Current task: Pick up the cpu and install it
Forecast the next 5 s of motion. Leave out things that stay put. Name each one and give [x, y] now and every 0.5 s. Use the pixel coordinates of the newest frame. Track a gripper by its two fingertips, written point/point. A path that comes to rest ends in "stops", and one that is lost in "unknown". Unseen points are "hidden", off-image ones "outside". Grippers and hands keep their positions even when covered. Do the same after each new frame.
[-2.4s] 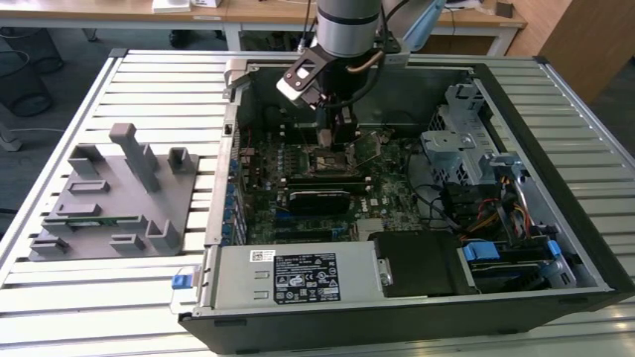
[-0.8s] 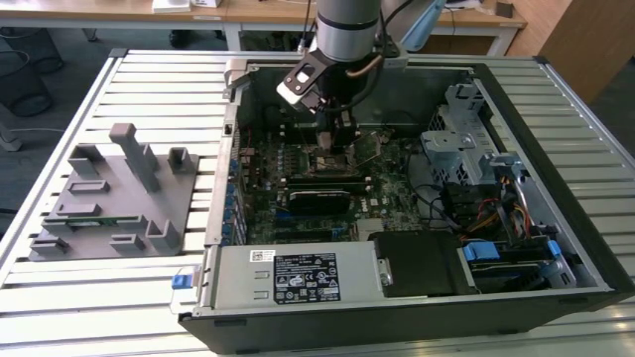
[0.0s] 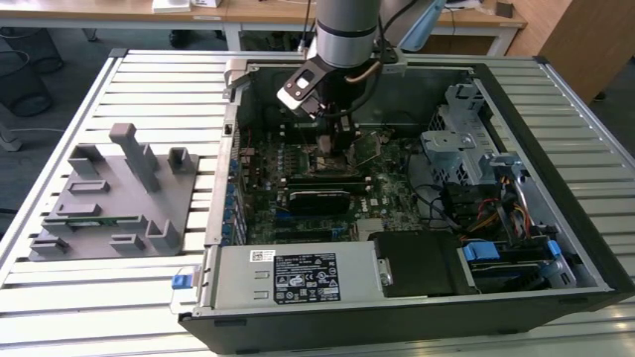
silver square CPU: [331, 144] [331, 147] [331, 149] [331, 152] [331, 152] stops
gripper: [334, 161]/[330, 143] [335, 163]/[331, 145] [334, 166]/[330, 148] [334, 168]/[330, 150] [334, 169]/[330, 151] [333, 170]/[330, 152] stops

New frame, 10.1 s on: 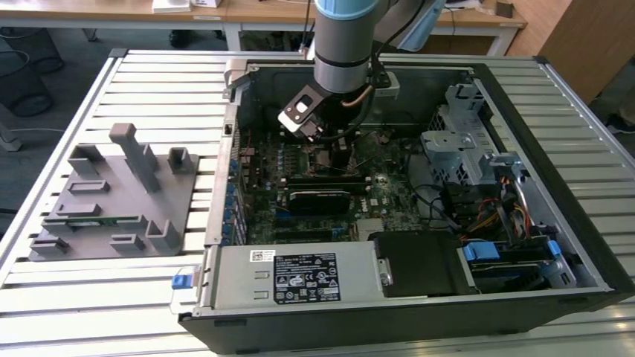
gripper: [333, 176]/[328, 155] [333, 176]/[328, 155] [333, 174]/[328, 154] [333, 174]/[328, 154] [333, 174]/[328, 154] [333, 172]/[329, 152] [333, 169]/[329, 152] [332, 166]/[330, 155] [332, 161]/[331, 158] stops

